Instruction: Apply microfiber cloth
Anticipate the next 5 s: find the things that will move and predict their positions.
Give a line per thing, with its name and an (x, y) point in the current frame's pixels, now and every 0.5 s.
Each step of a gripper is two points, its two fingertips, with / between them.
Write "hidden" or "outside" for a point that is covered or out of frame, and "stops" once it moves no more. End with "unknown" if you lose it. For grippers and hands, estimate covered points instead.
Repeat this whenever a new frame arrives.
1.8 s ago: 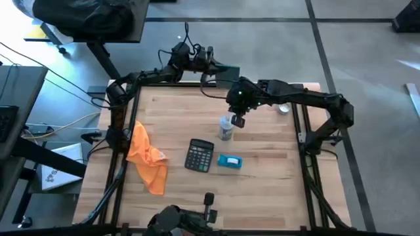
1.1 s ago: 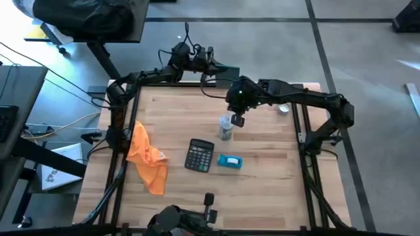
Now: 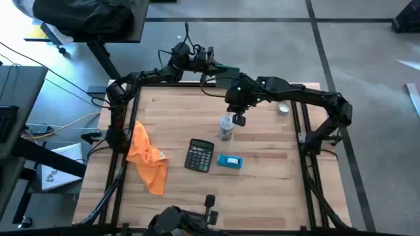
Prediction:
dark tablet: (226, 77) (226, 77) (227, 78) (227, 79) (228, 81) (229, 83) (232, 85) (234, 87) (236, 86) stops
left gripper: (227, 71)/(227, 68) (227, 71)/(227, 68) (227, 72)/(227, 69) (228, 73)/(228, 70) (229, 74)/(229, 72) (230, 76)/(230, 74) (232, 78)/(232, 75) (234, 80)/(234, 77) (235, 80)/(236, 78) stops
right gripper: (232, 118)/(228, 111) (233, 117)/(230, 110) (233, 118)/(229, 111) (232, 118)/(228, 111) (232, 118)/(228, 111) (234, 117)/(229, 111) (237, 115)/(232, 110) (240, 113)/(234, 109) (238, 113)/(233, 110) stops

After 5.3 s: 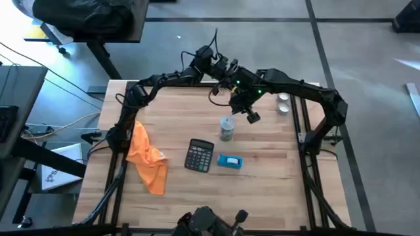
left gripper: (236, 79)/(238, 77) (236, 82)/(238, 79) (236, 82)/(238, 79) (236, 82)/(238, 79) (236, 82)/(238, 79) (236, 82)/(238, 79) (236, 82)/(238, 79) (236, 85)/(238, 82) (237, 88)/(239, 86) (234, 86)/(236, 84) (230, 83)/(232, 81)

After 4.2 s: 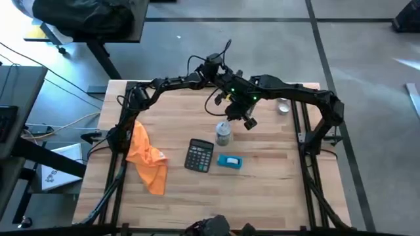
dark tablet: (241, 91) (237, 88) (233, 85) (230, 82) (214, 92) (211, 96) (211, 98) (210, 97) (210, 96) stops
small spray bottle: (223, 132) (223, 132) (223, 132) (223, 132) (223, 132) (223, 133) (224, 134) (232, 131) (243, 127) (263, 127) (279, 129)
left gripper: (237, 88)/(239, 87) (232, 85)/(234, 83) (228, 82)/(230, 80) (223, 78)/(225, 76) (206, 87)/(208, 85) (205, 91)/(206, 89) stops
right gripper: (233, 119)/(228, 119) (236, 115)/(229, 114) (239, 111)/(229, 109) (241, 107)/(230, 104) (240, 121)/(233, 116) (236, 126)/(228, 121) (231, 129)/(221, 125) (238, 125)/(228, 122) (247, 119)/(238, 117) (269, 120)/(261, 116) (286, 122)/(278, 117)

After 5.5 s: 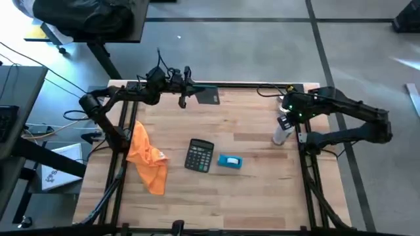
dark tablet: (206, 94) (205, 94) (203, 96) (191, 98) (179, 99) (185, 102) (188, 102) (189, 101) (200, 95) (205, 98) (204, 103)
left gripper: (204, 90)/(204, 88) (203, 90)/(203, 87) (199, 91)/(199, 88) (185, 92)/(185, 89) (172, 92)/(172, 90) (180, 96)/(180, 94) (182, 97)/(182, 94) (171, 101)/(172, 89) (175, 121)/(175, 110) (164, 153)/(165, 144) (154, 161)/(159, 150)
right gripper: (291, 123)/(280, 117) (290, 118)/(281, 108) (242, 100)/(247, 91) (220, 107)/(224, 97) (198, 114)/(200, 104) (195, 116)/(197, 106) (195, 115)/(197, 109) (199, 111)/(200, 108) (213, 106)/(213, 104) (219, 110)/(220, 108) (218, 114)/(219, 111)

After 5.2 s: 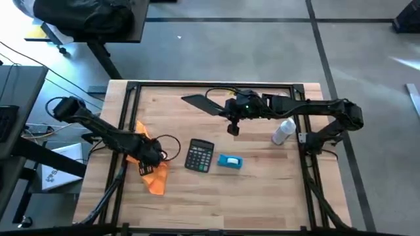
orange microfiber cloth: (148, 159) (150, 159) (172, 139) (186, 123) (192, 113) (192, 104) (194, 100) (198, 97) (201, 95) (203, 101) (196, 99)
dark tablet: (204, 105) (203, 113) (198, 108) (186, 103) (185, 97) (186, 95) (187, 92) (188, 89) (190, 86) (190, 85) (190, 89)
left gripper: (150, 164)/(157, 153) (151, 160)/(154, 156) (165, 139)/(165, 136) (175, 119)/(174, 116) (184, 108)/(183, 105) (184, 99)/(183, 96) (187, 95)/(186, 92) (192, 92)/(190, 90) (196, 90)/(194, 87) (199, 100)/(198, 97) (192, 99)/(190, 97)
right gripper: (218, 115)/(219, 112) (218, 121)/(219, 119) (212, 119)/(212, 116) (198, 116)/(199, 114) (196, 113)/(197, 110) (196, 110)/(197, 108) (197, 108)/(198, 106) (198, 107)/(199, 104) stops

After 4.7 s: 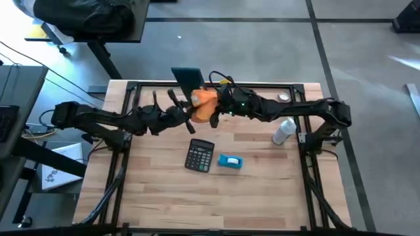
orange microfiber cloth: (204, 106) (188, 94) (173, 82) (175, 80) (187, 90) (195, 93) (189, 103) (184, 115) (183, 124) (183, 129) (183, 132)
dark tablet: (190, 85) (189, 92) (188, 98) (198, 93) (200, 94) (200, 96) (207, 99) (211, 103) (210, 114) (211, 119) (208, 124)
left gripper: (200, 106)/(199, 104) (184, 93)/(182, 91) (168, 80)/(166, 78) (173, 82)/(171, 80) (183, 89)/(181, 87) (191, 90)/(189, 88) (184, 97)/(182, 95) (180, 109)/(179, 106) (181, 117)/(182, 115) (182, 122)/(183, 118) (182, 126)/(184, 120)
right gripper: (200, 103)/(201, 100) (199, 108)/(200, 106) (198, 113)/(199, 111) (204, 105)/(205, 103) (205, 105)/(207, 103) (206, 106)/(207, 103) (215, 106)/(216, 103) (221, 108)/(222, 105) (220, 116)/(222, 113) (219, 121)/(221, 118) (216, 126)/(218, 124)

